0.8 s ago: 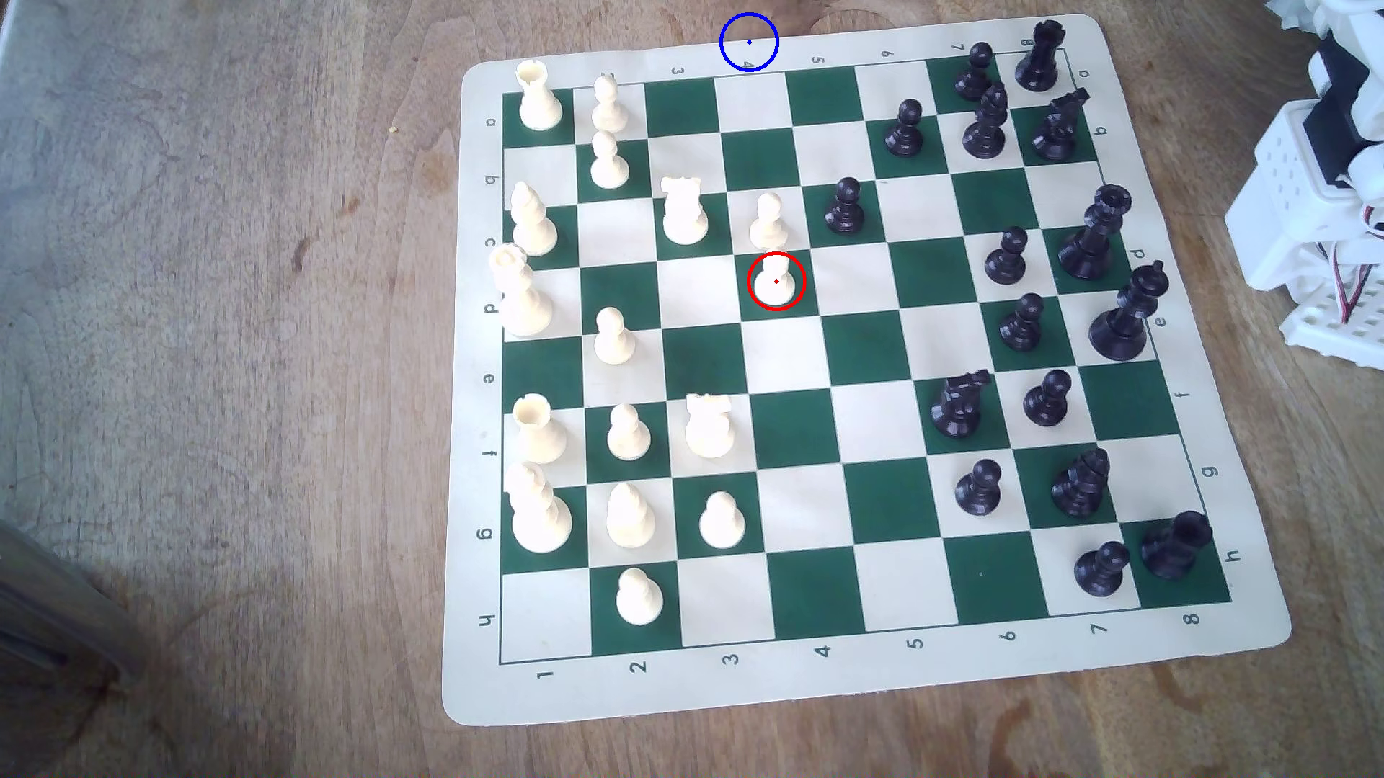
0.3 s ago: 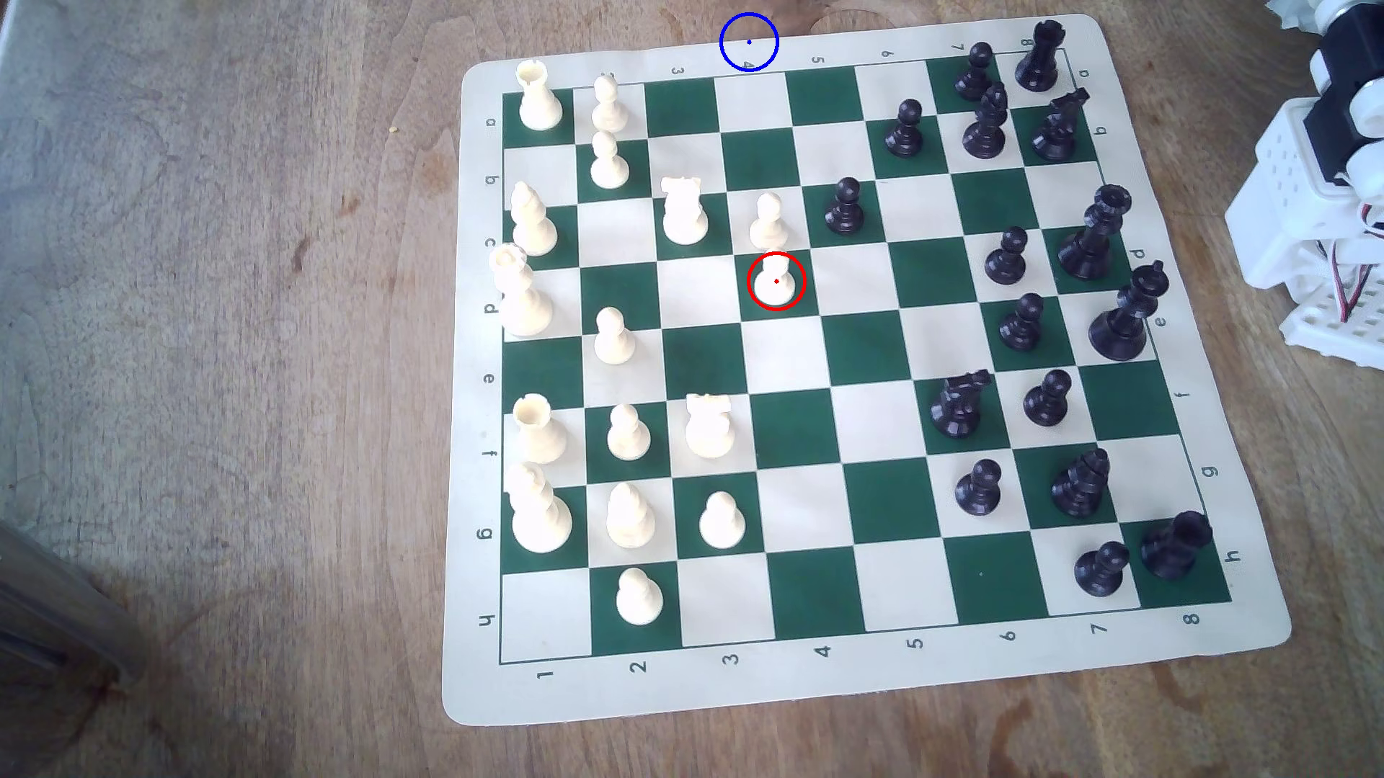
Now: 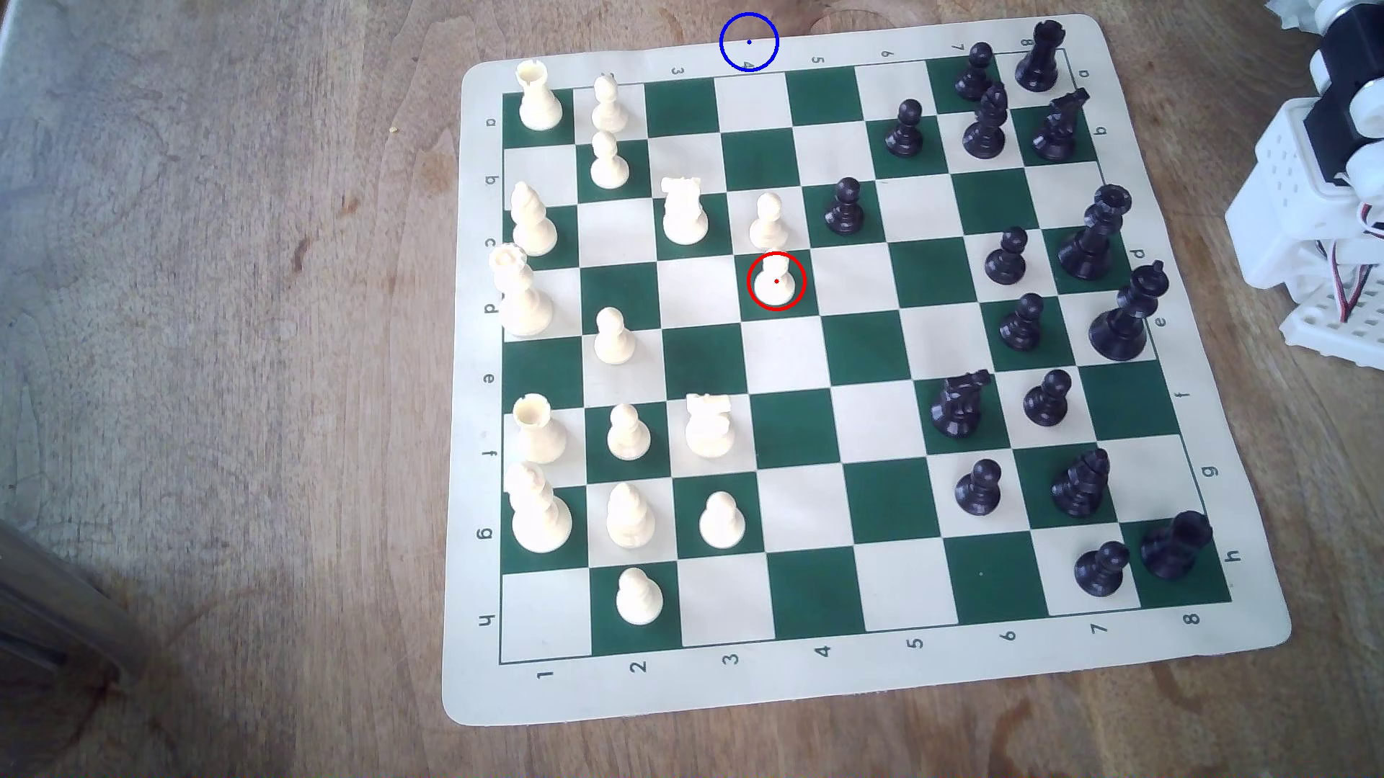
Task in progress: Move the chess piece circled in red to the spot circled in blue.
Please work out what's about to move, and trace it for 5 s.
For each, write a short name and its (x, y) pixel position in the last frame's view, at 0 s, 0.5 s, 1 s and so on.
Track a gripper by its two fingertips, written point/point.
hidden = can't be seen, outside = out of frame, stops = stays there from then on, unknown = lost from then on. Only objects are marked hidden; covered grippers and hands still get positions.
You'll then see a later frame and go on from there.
white pawn: (774, 279) (774, 279) (774, 279) (774, 279) (774, 279) (774, 279) (774, 279) (776, 277) (780, 271) (773, 135) (762, 6)
gripper: outside outside (897, 126)/(908, 184) (825, 231)/(833, 278) (782, 235)/(783, 265) (763, 245)/(764, 275) (761, 259)/(761, 289) (753, 254)/(753, 277) (761, 255)/(761, 266) (742, 159)/(740, 170) outside

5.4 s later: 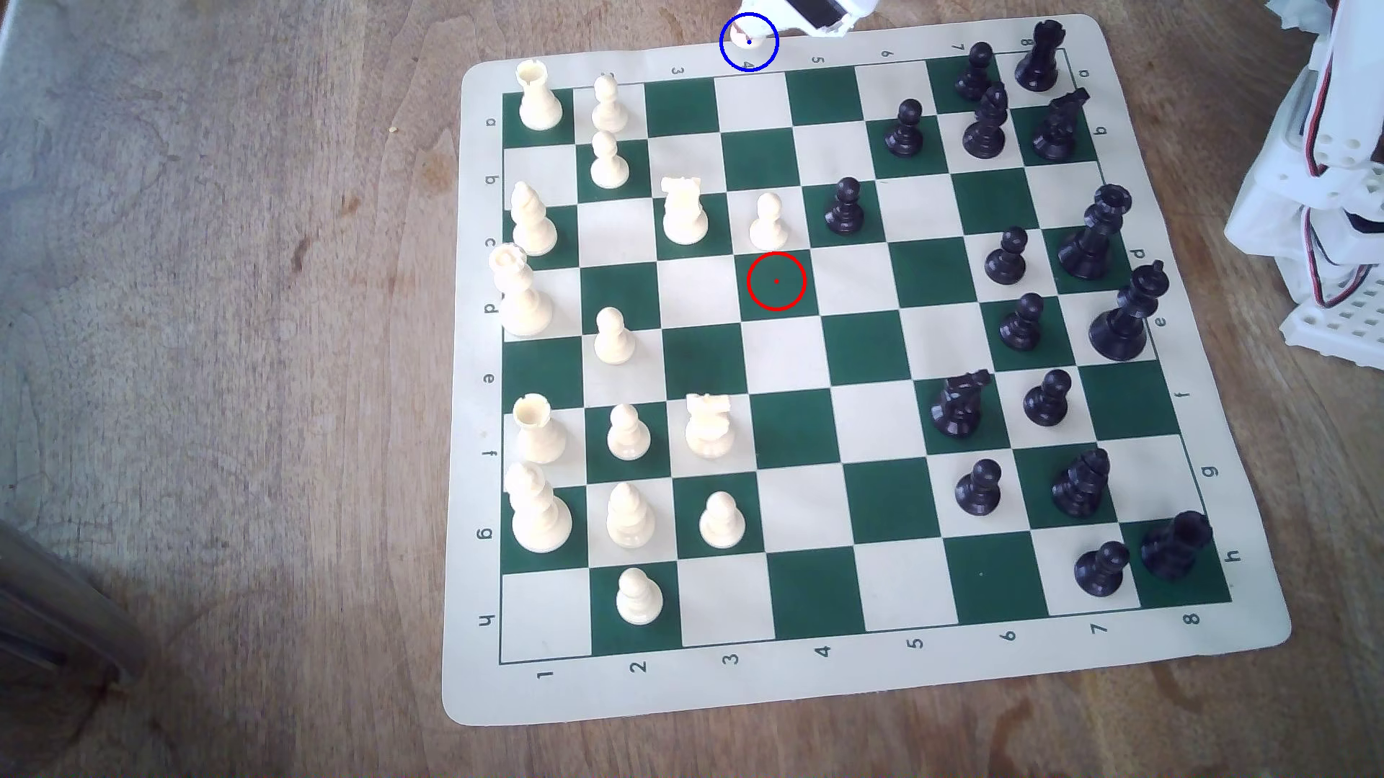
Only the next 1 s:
gripper: (740, 9)/(736, 18) (744, 15)/(740, 24) (738, 15)/(715, 56)

